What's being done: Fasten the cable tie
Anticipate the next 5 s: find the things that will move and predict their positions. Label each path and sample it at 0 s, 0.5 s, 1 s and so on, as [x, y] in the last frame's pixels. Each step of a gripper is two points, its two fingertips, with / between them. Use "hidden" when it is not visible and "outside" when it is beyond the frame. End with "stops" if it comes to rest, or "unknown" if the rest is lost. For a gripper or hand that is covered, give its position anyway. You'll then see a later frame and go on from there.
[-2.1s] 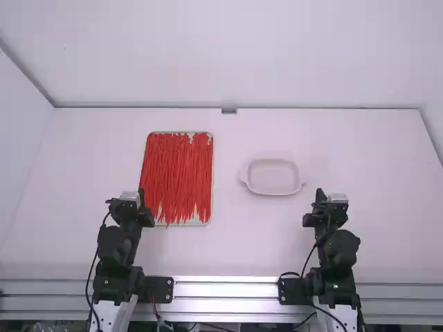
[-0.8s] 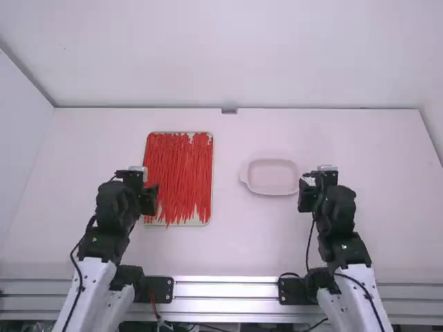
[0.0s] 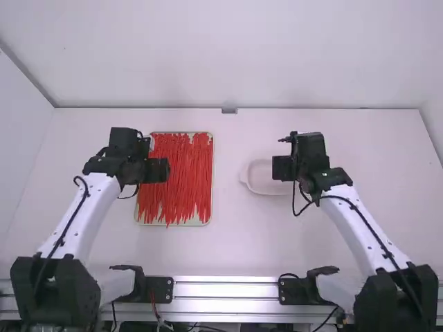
robot's left gripper: [145, 173]/[170, 171] [147, 171]/[174, 167] [147, 172]/[174, 168] [146, 163]/[174, 159] [144, 146]/[173, 142] [154, 137]/[180, 134] [156, 137]/[183, 134] [156, 137]/[183, 134] [157, 136]/[183, 134] [159, 145]/[184, 142] [161, 146]/[185, 144]
robot's right gripper: [273, 163]/[300, 161] [266, 161]/[295, 159] [266, 162]/[295, 160] [267, 162]/[295, 160] [266, 162]/[294, 160] [264, 162]/[293, 160] [264, 163]/[292, 160] [264, 163]/[292, 160] [264, 163]/[292, 160] [264, 163]/[292, 160] [257, 163]/[285, 159]

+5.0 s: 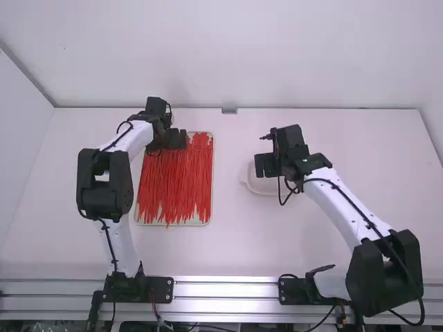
robot's left gripper: [161, 146]/[185, 144] [161, 143]/[185, 141] [162, 146]/[186, 143] [162, 142]/[186, 139] [164, 144]/[185, 141] [164, 144]/[185, 141] [167, 143]/[180, 141] [167, 145]/[179, 144] stops
robot's right gripper: [257, 163]/[285, 159] [254, 164]/[282, 159] [249, 166]/[276, 160] stops

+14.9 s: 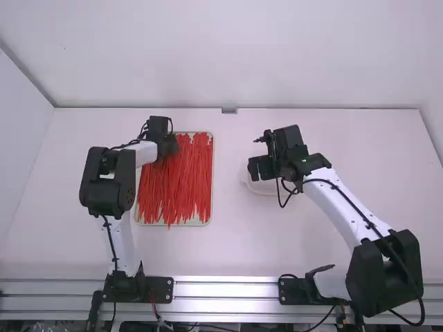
red cable tie: [166, 177] [166, 176] [162, 169] [156, 167] [154, 173] [169, 171] [185, 160] [184, 152] [186, 150] [205, 148] [224, 147]
robot's left gripper: [168, 145]/[169, 145] [165, 135]/[167, 134] [153, 116]/[154, 115] [138, 108]/[140, 108] [142, 128]/[143, 127] [169, 132]/[170, 132] [183, 119]/[184, 119] [177, 115]/[178, 115] [172, 115]/[177, 114] [172, 119]/[193, 123] [180, 97]/[200, 115]
robot's right gripper: [249, 167]/[275, 161] [249, 167]/[276, 161] [249, 167]/[275, 161] [233, 167]/[255, 157] [225, 170]/[242, 157] [212, 171]/[219, 149] [189, 168]/[203, 146] [184, 168]/[198, 153] [192, 160]/[192, 160] [213, 151]/[213, 151] [222, 156]/[222, 156]

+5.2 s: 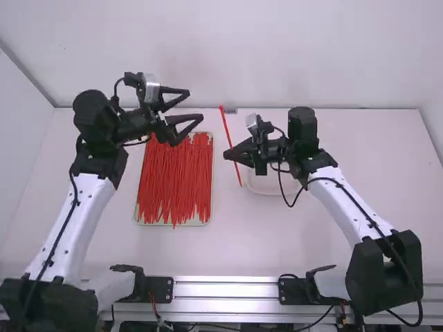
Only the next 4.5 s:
red cable tie: [231, 146] [227, 140] [221, 134] [216, 131] [214, 125] [212, 119] [209, 112] [215, 109] [227, 103] [238, 97]
robot's left gripper: [188, 93]/[202, 116] [211, 95]/[208, 125] [219, 95]/[217, 121] [217, 97]/[217, 107] [217, 102]/[217, 102] [212, 92]/[212, 92] [208, 79]/[208, 79] [207, 74]/[207, 81] [192, 65]/[193, 86] [194, 80]/[197, 93]
robot's right gripper: [224, 155]/[224, 155] [223, 148]/[223, 148] [214, 143]/[214, 143] [208, 140]/[208, 140] [210, 139]/[210, 139] [216, 145]/[217, 137] [208, 155]/[209, 146] [209, 150]/[209, 150] [223, 140]/[223, 140] [232, 130]/[232, 130]

